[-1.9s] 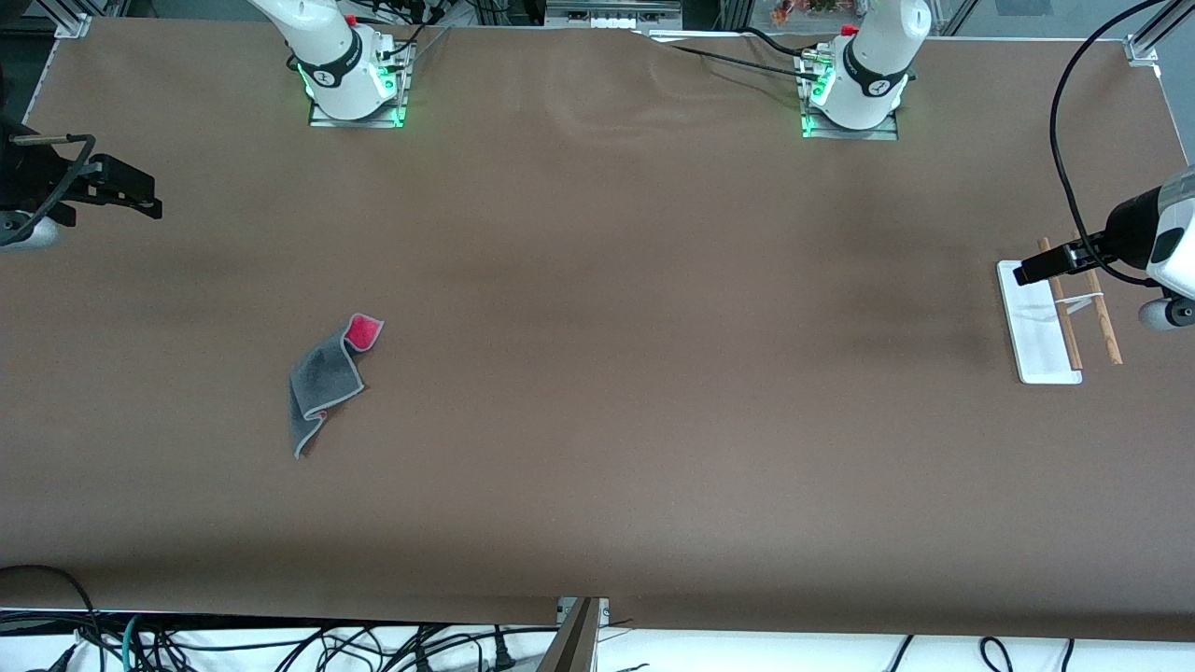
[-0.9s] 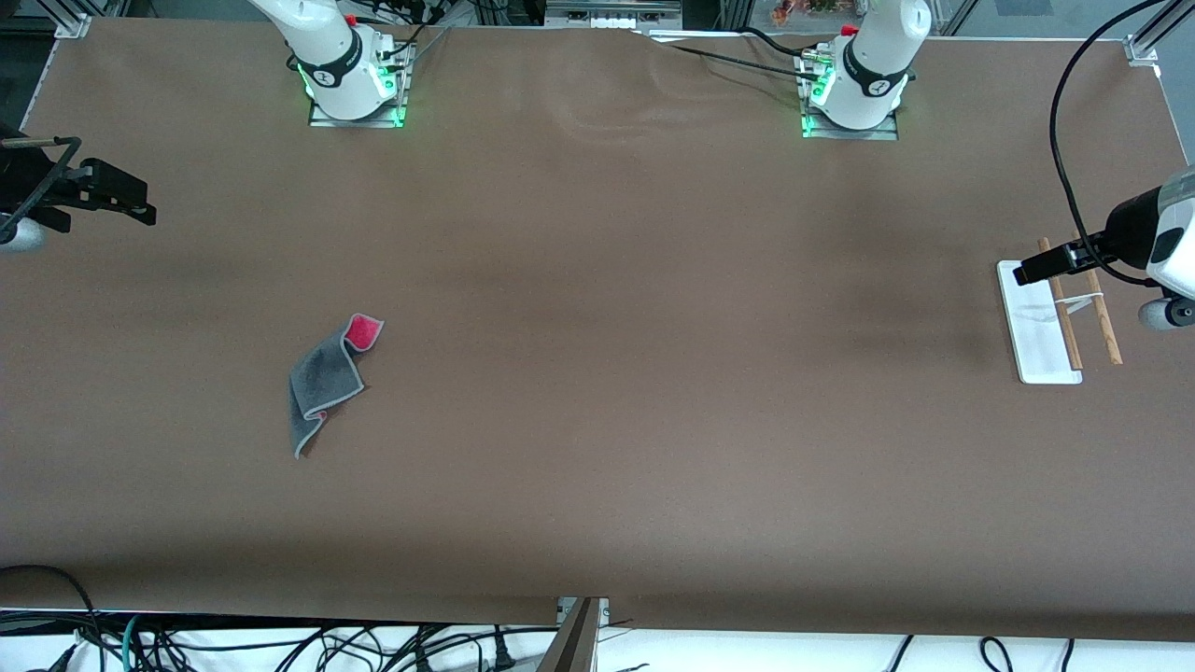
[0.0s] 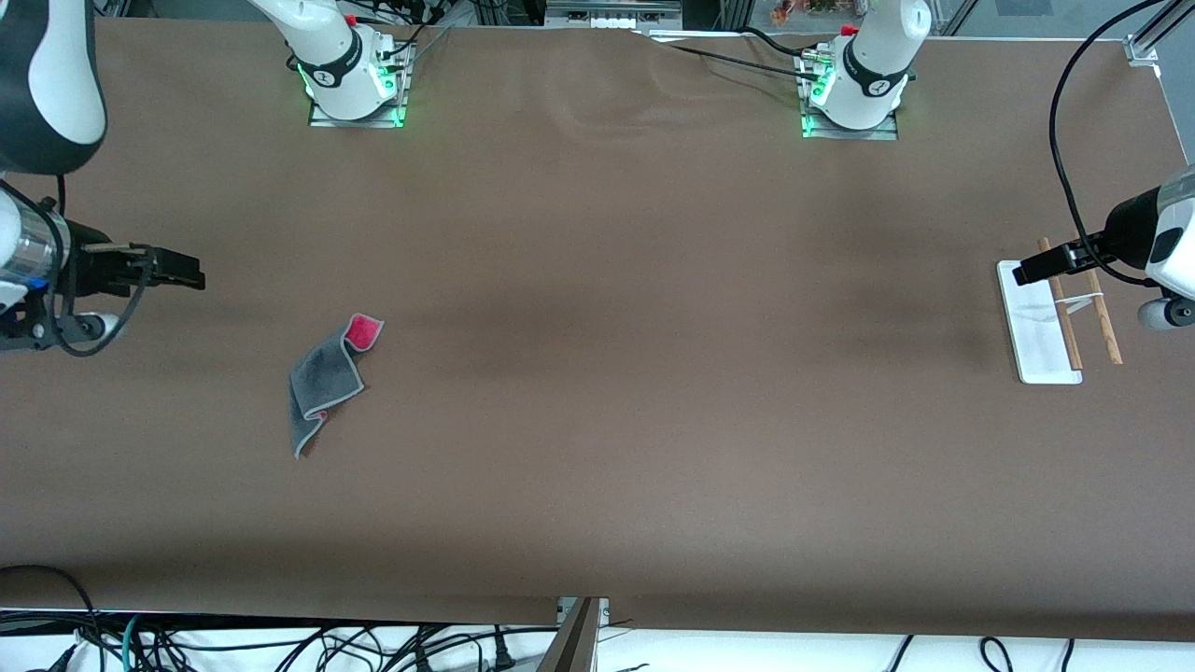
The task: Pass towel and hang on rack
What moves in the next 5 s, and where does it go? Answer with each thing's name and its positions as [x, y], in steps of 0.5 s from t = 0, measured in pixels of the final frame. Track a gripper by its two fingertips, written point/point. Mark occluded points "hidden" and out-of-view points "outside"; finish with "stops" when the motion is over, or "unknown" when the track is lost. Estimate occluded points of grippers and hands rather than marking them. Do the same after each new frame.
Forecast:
grey and pink towel: [329, 379] [329, 379] [329, 379] [329, 379] [329, 379] [329, 379] [329, 379] [332, 379] [342, 379] [371, 382] [409, 380]
robot's right gripper: [130, 289]/[199, 283] [208, 345]/[269, 335] [278, 369]/[334, 361] [304, 380]/[356, 373] [316, 390]/[365, 383] [322, 391]/[370, 385] [336, 389]/[358, 386] [339, 390]/[353, 388] [339, 392]/[339, 391] [333, 385]/[334, 384] [358, 369]/[359, 369]

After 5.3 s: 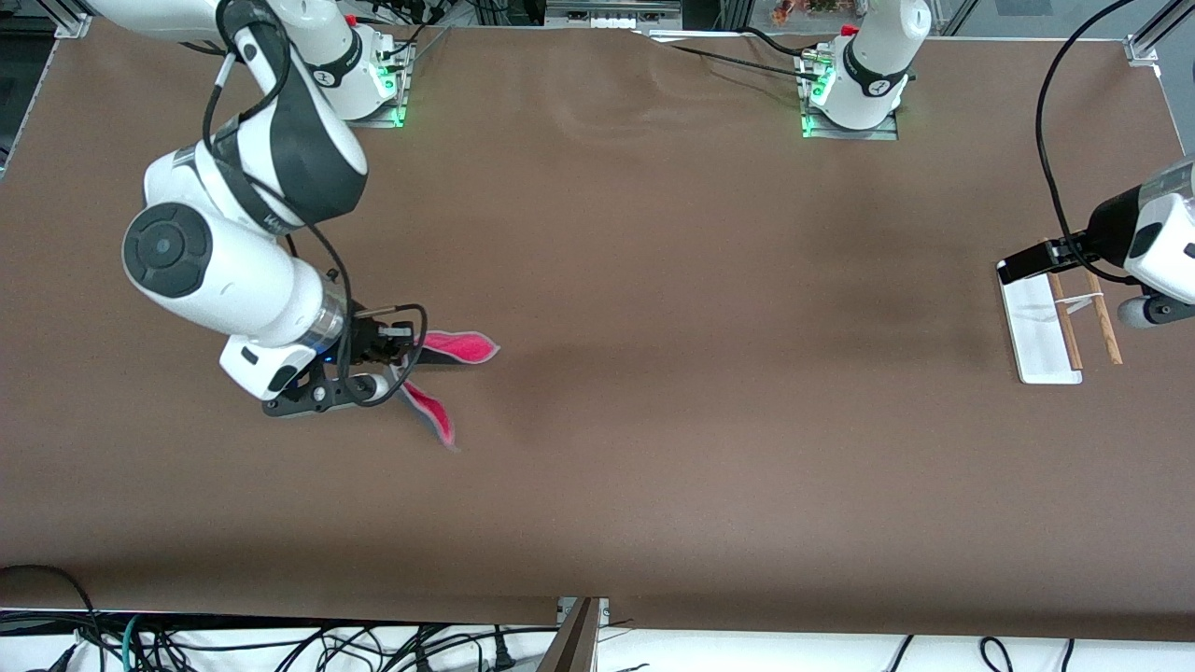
grey and pink towel: [435, 377] [492, 363] [528, 356] [549, 352] [565, 348] [570, 348] [571, 346] [570, 347] [568, 347] [565, 348] [585, 350]
robot's left gripper: [1002, 275]/[1067, 259] [996, 275]/[1062, 260] [979, 276]/[1043, 263] [869, 298]/[928, 295] [760, 289]/[810, 307] [675, 294]/[717, 326] [611, 281]/[649, 323] [594, 279]/[632, 323] [582, 293]/[613, 334] [595, 319]/[600, 326] [606, 333]/[607, 333]
robot's right gripper: [393, 360]/[395, 360] [451, 341]/[452, 341] [498, 331]/[499, 331] [535, 319]/[537, 319] [547, 316]/[548, 316] [551, 317]/[552, 317] [553, 316]/[554, 316] [554, 317]/[555, 317] [554, 317]/[555, 317] [554, 318]/[556, 318] [544, 320]/[563, 318]

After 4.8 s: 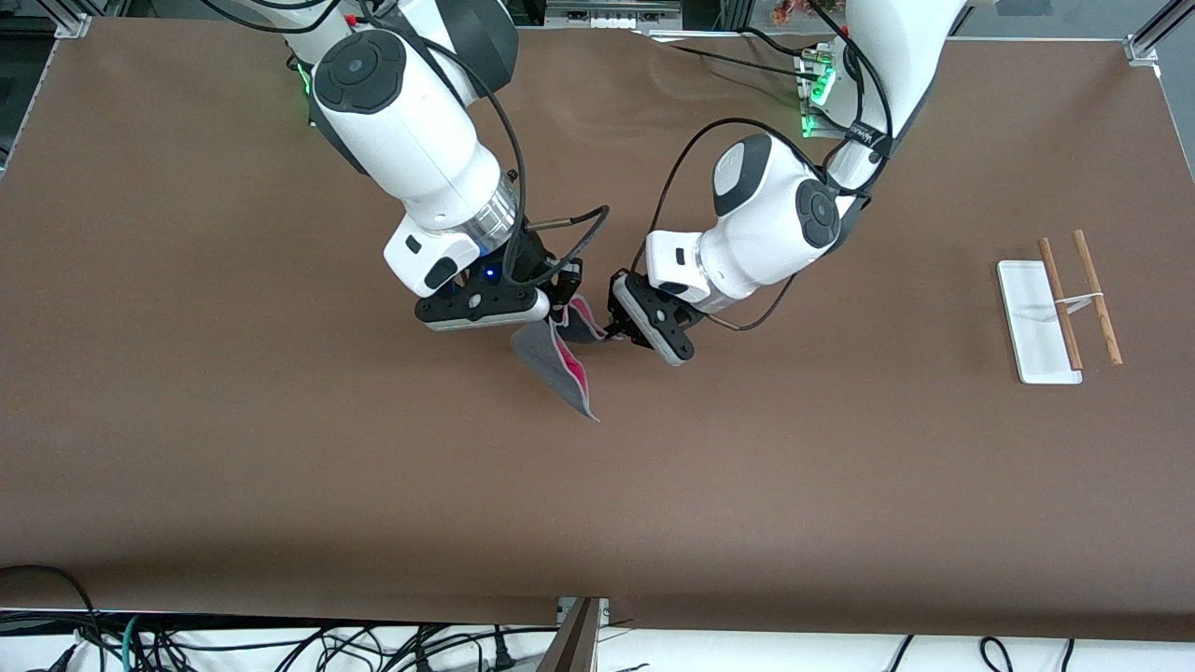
grey and pink towel: [566, 351] [625, 347] [703, 344] [847, 329] [949, 312] [1025, 296] [1069, 299] [1084, 301] [1079, 301] [1073, 302] [1068, 302]
robot's left gripper: [604, 330]/[605, 331] [622, 333]/[623, 334] [731, 312]/[731, 313] [884, 276]/[884, 277] [1020, 265]/[1020, 266] [1102, 255]/[1102, 256] [1155, 266]/[1156, 267] [1185, 253]/[1185, 254] [1185, 262]/[1185, 263] [1190, 259]/outside outside
robot's right gripper: [553, 319]/[556, 318] [522, 321]/[575, 317] [507, 324]/[575, 318] [445, 358]/[513, 353] [332, 381]/[401, 369] [196, 356]/[266, 352] [47, 290]/[128, 293] [26, 239]/[105, 241] [45, 229]/[123, 230] [54, 231]/[131, 231] [55, 232]/[133, 232]

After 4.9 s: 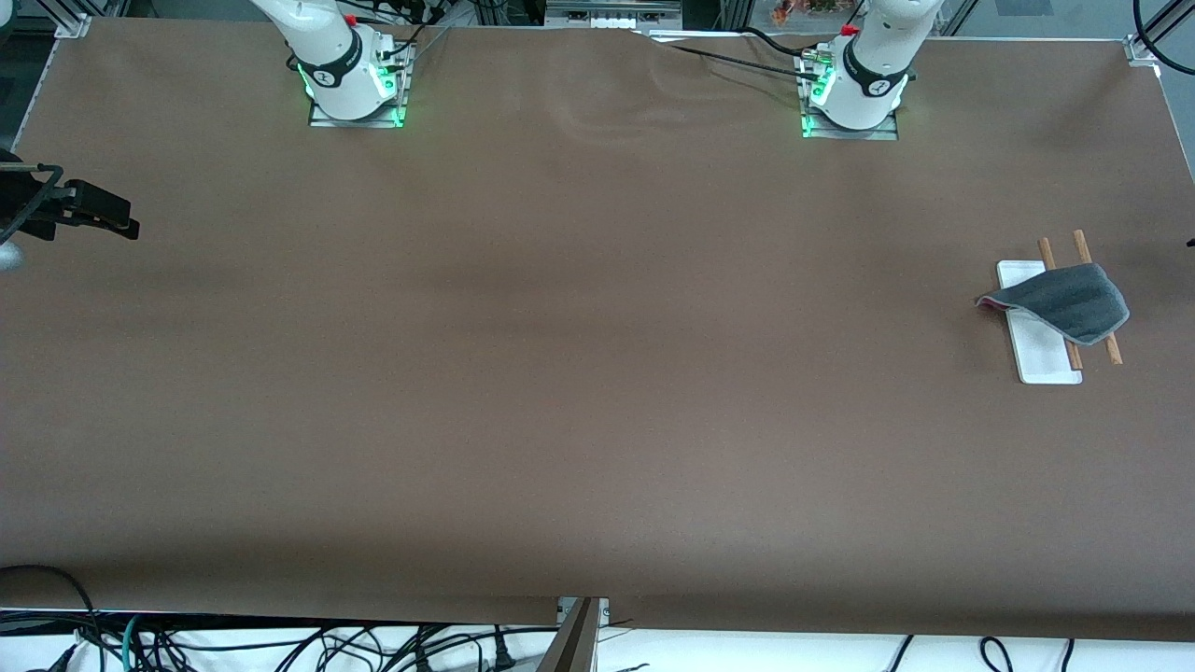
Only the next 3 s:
robot's left gripper: outside outside [1167, 295]/outside [1113, 287]/[1161, 335] [1041, 245]/[1108, 271] [1003, 234]/[1075, 238] [999, 242]/[1066, 241]

